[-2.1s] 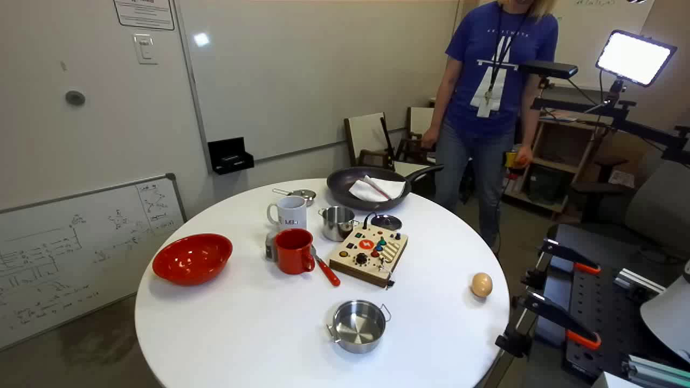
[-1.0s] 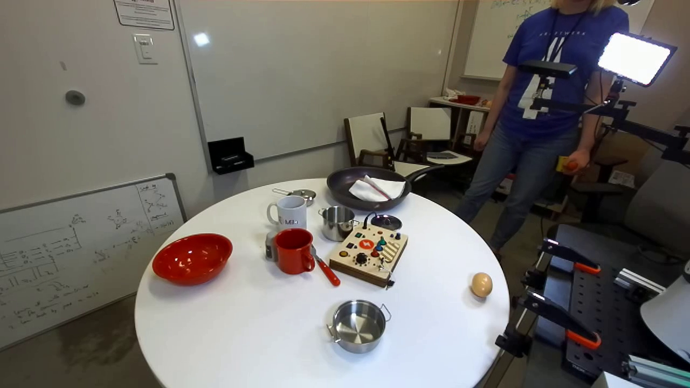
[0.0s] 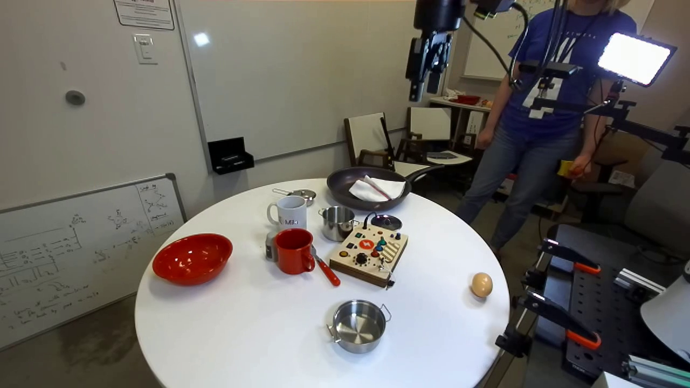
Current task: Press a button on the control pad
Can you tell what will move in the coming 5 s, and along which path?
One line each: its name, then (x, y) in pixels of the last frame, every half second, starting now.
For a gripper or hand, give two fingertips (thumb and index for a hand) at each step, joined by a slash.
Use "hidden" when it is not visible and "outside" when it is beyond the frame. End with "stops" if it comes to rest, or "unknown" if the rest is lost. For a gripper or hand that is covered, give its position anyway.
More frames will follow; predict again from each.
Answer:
gripper: (430, 93)/(413, 103) (418, 111)/(402, 123) (416, 121)/(399, 130) (410, 136)/(393, 141) (399, 155)/(383, 163) (399, 144)/(381, 152) (427, 137)/(409, 148) (425, 138)/(408, 149) (420, 170)/(403, 183) (415, 193)/(395, 206) (409, 201)/(388, 213)

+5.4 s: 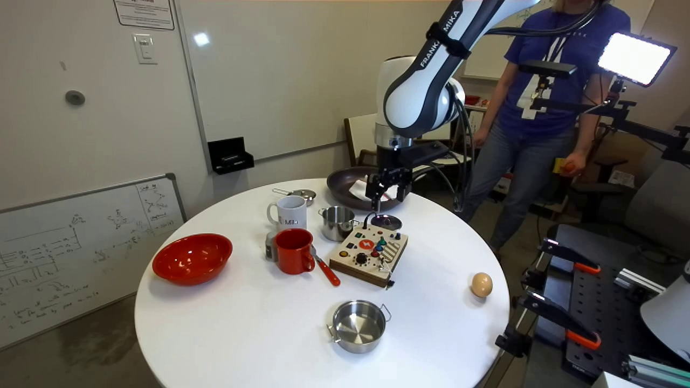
yellow emergency stop box with red button: (563, 167) (549, 162) (536, 156) stops
human hand on the left: (481, 147)/(474, 149) (468, 144)/(461, 146) (455, 142)/(448, 144) stops
human hand on the right: (564, 166)/(562, 175) (549, 161)/(548, 169) (535, 155)/(535, 163) stops
gripper: (398, 200)/(376, 211) (389, 206)/(374, 212) (384, 215)/(382, 216) (381, 220)/(380, 221) (380, 223)/(380, 223) (381, 225)/(380, 225) (381, 228)/(380, 228) stops

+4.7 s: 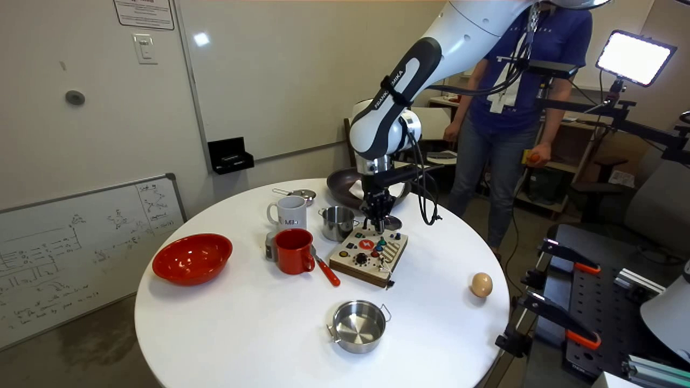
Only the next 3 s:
yellow emergency stop box with red button: (533, 157) (533, 157) (534, 157) (536, 158) (544, 160) (552, 162) (556, 164)
human hand on the left: (453, 141)/(446, 143) (453, 141)/(447, 143) (454, 142)/(448, 144) (458, 141)/(452, 143) (468, 137)/(462, 140) (477, 134)/(472, 137) (483, 131)/(478, 135)
human hand on the right: (532, 156)/(532, 164) (533, 156)/(533, 164) (534, 156)/(534, 164) (536, 157)/(536, 165) (543, 159)/(543, 167) (551, 161)/(551, 169) (555, 163)/(555, 170)
gripper: (381, 231)/(381, 231) (381, 231)/(381, 231) (385, 226)/(384, 226) (393, 214)/(393, 214) (400, 205)/(399, 206) (406, 200)/(404, 201) (411, 198)/(403, 201)

